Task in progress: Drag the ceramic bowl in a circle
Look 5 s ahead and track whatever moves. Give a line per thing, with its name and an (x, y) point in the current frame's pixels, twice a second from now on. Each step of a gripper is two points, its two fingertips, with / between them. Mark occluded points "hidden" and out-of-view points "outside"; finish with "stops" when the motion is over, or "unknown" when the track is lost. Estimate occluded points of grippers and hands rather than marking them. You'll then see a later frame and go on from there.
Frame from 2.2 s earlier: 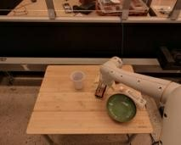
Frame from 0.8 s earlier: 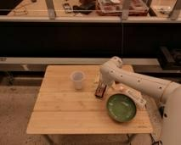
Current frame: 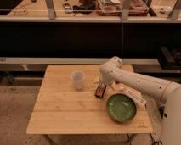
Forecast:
green ceramic bowl: (121, 108) (121, 108) (121, 108) (121, 108) (120, 107) (115, 103) (105, 107) (107, 115) (122, 116) (122, 107) (111, 102)
white plastic bottle: (134, 97) (134, 97) (134, 97) (134, 97) (134, 97) (134, 97) (134, 97) (134, 97) (134, 97) (135, 94) (135, 93)
robot's right gripper: (111, 88)/(95, 83) (111, 88)/(95, 83) (112, 95)/(94, 92) (115, 104)/(97, 100) (110, 103)/(102, 101) (104, 101)/(103, 101) (91, 106)/(90, 106) (91, 116)/(90, 116) (109, 112)/(107, 112) (112, 102)/(111, 102) (98, 96)/(97, 96)

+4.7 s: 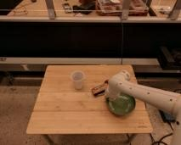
green ceramic bowl: (121, 102) (105, 102) (105, 113) (118, 116) (120, 109) (110, 102) (102, 108) (112, 116) (119, 111) (114, 104) (104, 106)
robot's right gripper: (107, 98)/(106, 98) (91, 101)/(90, 101) (90, 114)/(89, 114) (104, 111)/(103, 111) (107, 102)/(106, 102) (97, 98)/(96, 98) (87, 107)/(85, 107) (97, 113)/(96, 113) (108, 105)/(107, 105) (100, 99)/(99, 99) (87, 107)/(86, 107)

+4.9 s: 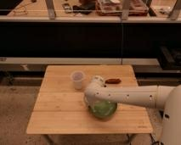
green ceramic bowl: (103, 105) (110, 112) (115, 116) (113, 106) (110, 99) (109, 108) (113, 116) (114, 106) (115, 97) (105, 103) (103, 114)
small orange and black box: (97, 88) (97, 88) (97, 88) (97, 88) (97, 88) (96, 87) (96, 87) (96, 87) (96, 87) (94, 87) (93, 86)
robot's right gripper: (89, 104)/(88, 104) (88, 118)/(87, 118) (102, 112)/(101, 112) (107, 99)/(106, 99) (96, 97)/(95, 97) (90, 108)/(89, 108) (101, 114)/(99, 114) (112, 103)/(110, 103) (102, 94)/(101, 94) (87, 100)/(86, 100) (87, 114)/(86, 114)

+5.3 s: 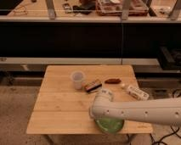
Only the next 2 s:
green ceramic bowl: (109, 119) (120, 111) (118, 101) (108, 101) (100, 101)
robot's right gripper: (94, 116)/(92, 116) (108, 104)/(106, 104) (106, 94)/(105, 94) (97, 92)/(96, 92) (84, 102)/(83, 102)

